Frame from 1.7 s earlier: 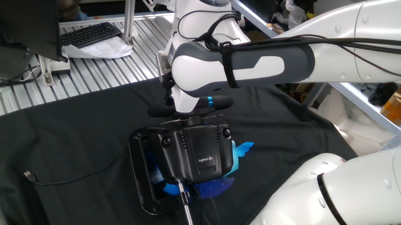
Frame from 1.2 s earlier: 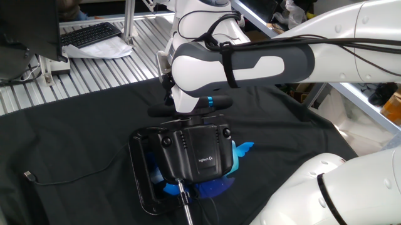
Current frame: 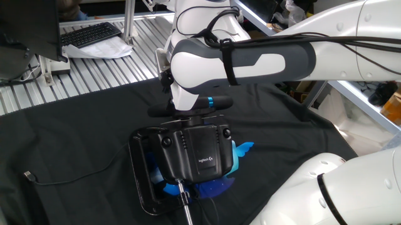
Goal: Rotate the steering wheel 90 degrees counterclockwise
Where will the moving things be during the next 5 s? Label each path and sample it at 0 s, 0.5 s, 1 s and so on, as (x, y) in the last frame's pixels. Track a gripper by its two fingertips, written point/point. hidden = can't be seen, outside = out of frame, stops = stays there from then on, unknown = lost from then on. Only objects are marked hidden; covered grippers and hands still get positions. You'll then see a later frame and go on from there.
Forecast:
gripper: (167, 101)/(167, 101) (167, 101)/(167, 101) (169, 114)/(164, 91) (170, 115)/(164, 92) (169, 117)/(163, 94) (170, 120)/(164, 96) (173, 122)/(167, 99) (172, 122)/(167, 99) (172, 122)/(167, 99) (172, 122)/(167, 99) (172, 114)/(169, 105)

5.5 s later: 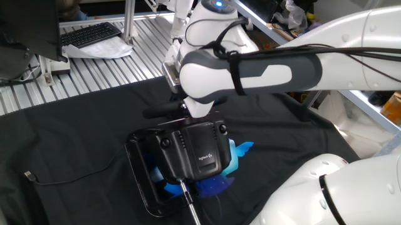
black Logitech steering wheel: (190, 137) (187, 136) (187, 136) (187, 136) (187, 135) (186, 135) (186, 134) (185, 133) stops
gripper: (178, 112)/(173, 103) (182, 109)/(175, 101) (183, 108)/(176, 100) (184, 108)/(177, 100) (187, 104)/(179, 97) (188, 101)/(180, 94) (191, 101)/(182, 94) (192, 100)/(183, 93) (193, 96)/(185, 89) stops

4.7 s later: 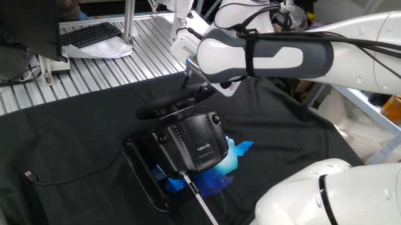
gripper: (194, 94)/(185, 88) (195, 96)/(187, 89) (196, 97)/(187, 90) (193, 97)/(185, 90) (192, 97)/(185, 90) (188, 98)/(183, 92) (181, 100)/(178, 94) (180, 102)/(178, 96) (178, 100)/(176, 95) stops

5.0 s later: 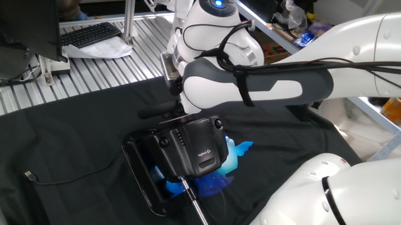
gripper: (175, 99)/(173, 94) (175, 99)/(173, 94) (178, 110)/(170, 86) (178, 110)/(170, 85) (178, 110)/(170, 85) (178, 112)/(170, 87) (178, 110)/(170, 86) (178, 111)/(170, 86) (178, 111)/(170, 86) (178, 110)/(170, 85) (179, 116)/(168, 92)

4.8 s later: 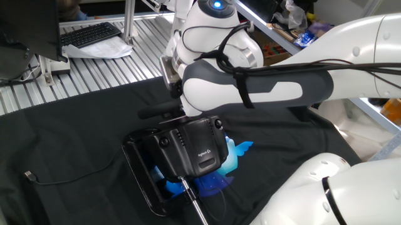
gripper: (178, 112)/(170, 87) (179, 119)/(166, 96) (179, 126)/(163, 104) (176, 127)/(161, 104) (174, 126)/(162, 102) (176, 124)/(164, 101) (176, 124)/(164, 101) (176, 124)/(164, 101) (176, 124)/(164, 101) (175, 112)/(171, 104) (182, 108)/(176, 101)

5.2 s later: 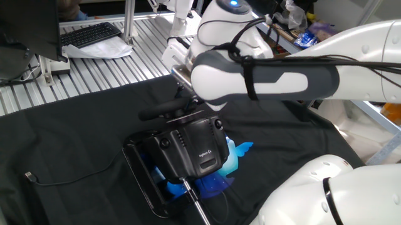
gripper: (186, 105)/(179, 99) (191, 100)/(182, 94) (193, 96)/(185, 90) (193, 95)/(185, 89) (193, 96)/(185, 90) (193, 96)/(185, 90) (193, 96)/(185, 90) (199, 106)/(178, 88) (197, 109)/(179, 88) (191, 113)/(178, 90) (184, 117)/(176, 92)

